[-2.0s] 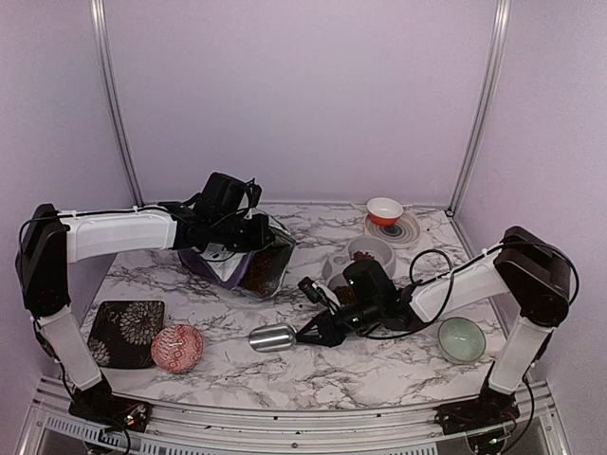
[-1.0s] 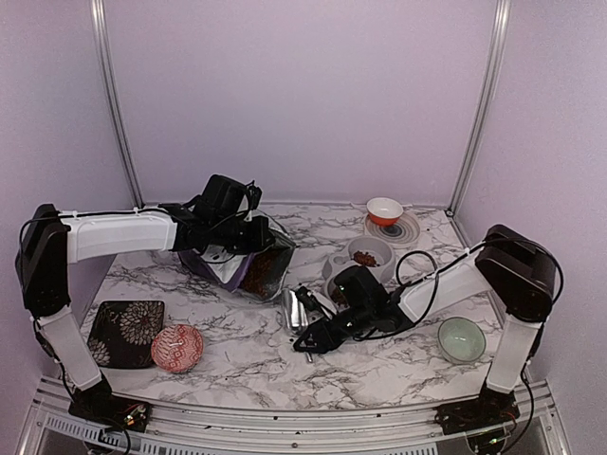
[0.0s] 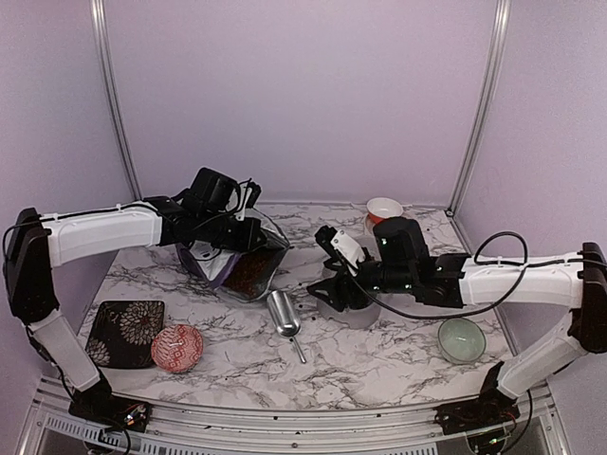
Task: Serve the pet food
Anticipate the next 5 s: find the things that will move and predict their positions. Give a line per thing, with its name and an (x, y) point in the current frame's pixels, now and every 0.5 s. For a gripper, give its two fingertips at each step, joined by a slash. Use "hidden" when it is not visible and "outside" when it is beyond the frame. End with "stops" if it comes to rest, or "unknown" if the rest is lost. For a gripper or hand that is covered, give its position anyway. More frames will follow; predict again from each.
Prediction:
purple puppy food bag: (235, 257) (234, 259) (231, 261) (230, 260) (229, 258) (229, 254) (233, 247) (245, 231) (260, 231) (266, 232) (267, 232)
robot's left gripper: (265, 241)/(265, 241) (262, 247)/(262, 247) (261, 248)/(261, 248) (261, 248)/(261, 248) (261, 248)/(261, 248) (260, 246)/(260, 246) (246, 212)/(266, 219) (208, 170)/(234, 196) (194, 185)/(213, 224) (209, 202)/(217, 234) (225, 212)/(228, 226)
robot's right gripper: (308, 291)/(324, 267) (302, 281)/(309, 253) (284, 261)/(287, 243) (282, 262)/(284, 247) (283, 256)/(284, 250) (283, 250)/(283, 249) (285, 229)/(285, 229) (295, 202)/(296, 201) (312, 196)/(312, 195) (321, 195)/(321, 195) (321, 195)/(321, 195)

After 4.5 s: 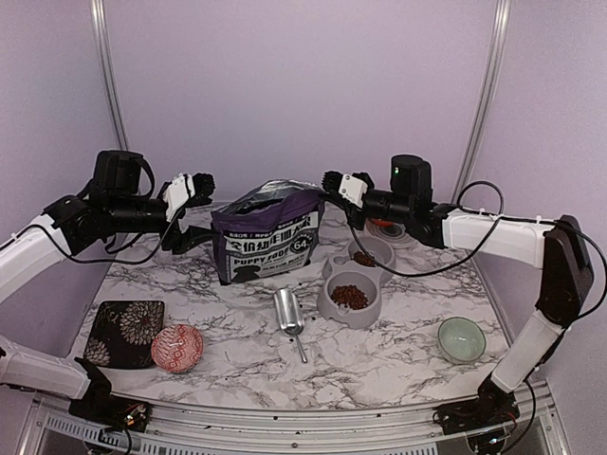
purple puppy food bag: (267, 232) (267, 232) (269, 232) (273, 235) (281, 238) stops
robot's left gripper: (211, 203)/(219, 235) (226, 213)/(229, 225) (225, 209)/(225, 210) (220, 196)/(220, 196) (215, 184)/(223, 201) (227, 185)/(237, 211) (232, 195)/(236, 214) (240, 203)/(240, 204) (240, 205)/(240, 205) (240, 205)/(240, 205) (245, 190)/(250, 221)
robot's right gripper: (321, 195)/(321, 195) (321, 195)/(321, 195) (326, 193)/(326, 193) (330, 198)/(330, 198) (337, 199)/(337, 199) (335, 197)/(336, 193) (333, 197)/(334, 185) (330, 199)/(331, 174) (322, 201)/(322, 190) (315, 200)/(315, 199) (314, 200)/(314, 200)

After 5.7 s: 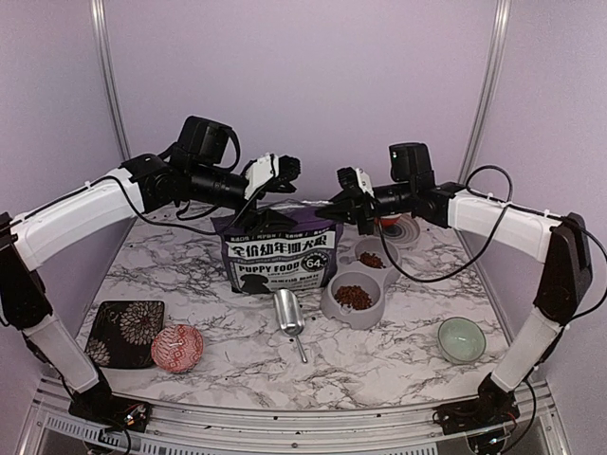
robot's left gripper: (293, 192)/(295, 224) (308, 208)/(309, 230) (310, 218)/(310, 219) (308, 212)/(310, 222) (310, 218)/(310, 218) (307, 214)/(308, 225) (301, 217)/(301, 218) (295, 218)/(295, 219) (294, 219)/(294, 219) (290, 217)/(291, 226) (281, 221)/(281, 221)

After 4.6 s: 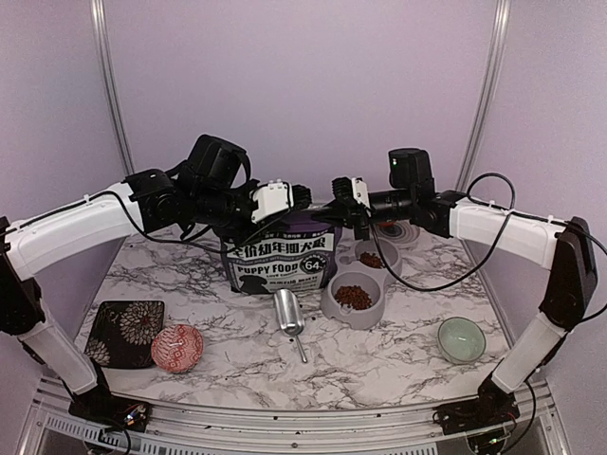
robot's left gripper: (284, 217)/(286, 227) (280, 219)/(281, 222) (271, 221)/(271, 221) (264, 221)/(264, 221) (256, 220)/(256, 221) (246, 219)/(247, 224) (232, 216)/(234, 223) (226, 216)/(228, 221) (220, 217)/(220, 218) (212, 202)/(220, 230) (250, 187)/(257, 218)

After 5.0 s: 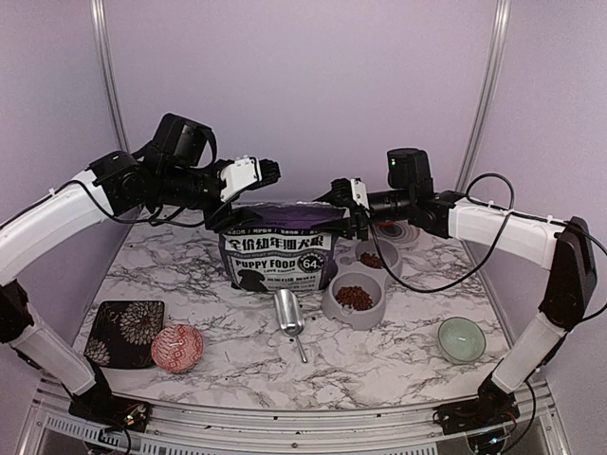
purple puppy food bag: (279, 246) (279, 246) (279, 243) (275, 238) (265, 235) (241, 224) (198, 209) (153, 206) (146, 208) stops
robot's left gripper: (254, 189)/(261, 220) (280, 203)/(281, 213) (282, 210)/(283, 210) (278, 201)/(278, 201) (267, 185)/(267, 185) (238, 170)/(238, 170) (191, 157)/(191, 157) (145, 152)/(145, 153) (85, 117)/(121, 120) (97, 134)/(136, 129) (119, 156)/(152, 140)
robot's right gripper: (313, 228)/(311, 206) (315, 227)/(314, 201) (318, 232)/(317, 197) (321, 211)/(333, 169) (332, 175)/(359, 141) (336, 170)/(365, 139) (337, 172)/(367, 144) (337, 171)/(366, 144) (335, 174)/(364, 148) (334, 177)/(363, 158) (347, 192)/(380, 185)

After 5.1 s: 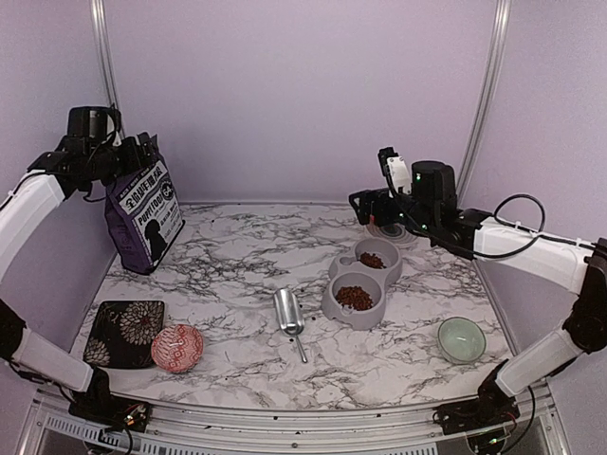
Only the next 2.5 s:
robot's left gripper: (125, 166)/(158, 150) (147, 215)/(182, 210) (135, 239)/(169, 240) (123, 250)/(155, 249) stops
robot's right gripper: (351, 198)/(385, 192) (392, 219)/(427, 217) (421, 231)/(458, 228) (437, 250)/(475, 247) (450, 253)/(484, 255) (448, 248)/(482, 251)

